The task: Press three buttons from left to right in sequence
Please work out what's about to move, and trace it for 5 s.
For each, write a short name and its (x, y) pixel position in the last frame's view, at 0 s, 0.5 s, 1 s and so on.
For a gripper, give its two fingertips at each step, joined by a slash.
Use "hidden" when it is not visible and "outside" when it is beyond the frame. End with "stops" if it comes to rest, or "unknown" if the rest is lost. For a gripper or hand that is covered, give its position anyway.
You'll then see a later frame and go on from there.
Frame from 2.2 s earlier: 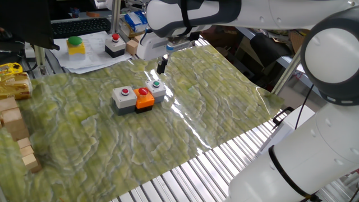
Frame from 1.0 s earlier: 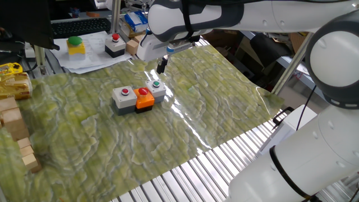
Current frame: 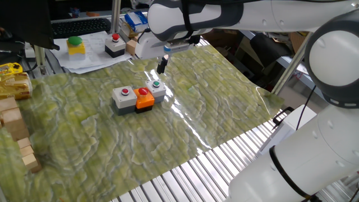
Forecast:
gripper: (160, 72)/(160, 72) (161, 72)/(161, 72) (163, 66)/(163, 66) (165, 63)/(165, 63) (163, 66)/(163, 66) (163, 66)/(163, 66) (163, 66)/(163, 66) (169, 63)/(154, 72) (168, 72)/(154, 80) (169, 72)/(155, 80) (174, 75)/(160, 83)

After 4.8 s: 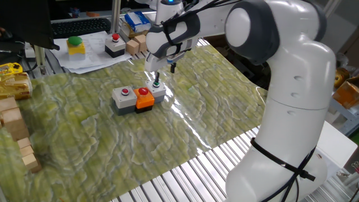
gripper: (172, 73)/(159, 81) (174, 76)/(160, 84) (173, 71)/(159, 79) (171, 74)/(158, 82) (172, 75)/(158, 83) (171, 74)/(157, 83) (172, 73)/(159, 81) (173, 69)/(159, 77) (173, 69)/(159, 77) (173, 69)/(159, 77) (164, 71)/(164, 71)

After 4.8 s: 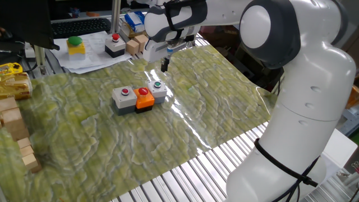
gripper: (169, 70)/(162, 74) (161, 74)/(161, 74) (157, 78)/(157, 78) (147, 86)/(147, 86) (137, 94)/(137, 94) (144, 90)/(144, 90) stops

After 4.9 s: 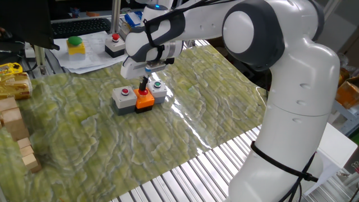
gripper: (142, 89)/(142, 89) (143, 81)/(143, 81) (140, 74)/(140, 74) (136, 74)/(136, 74) (136, 74)/(136, 74) (136, 74)/(136, 74) (139, 78)/(118, 81) (134, 85)/(112, 88) (131, 88)/(109, 90) (129, 88)/(108, 90) (125, 89)/(103, 90)

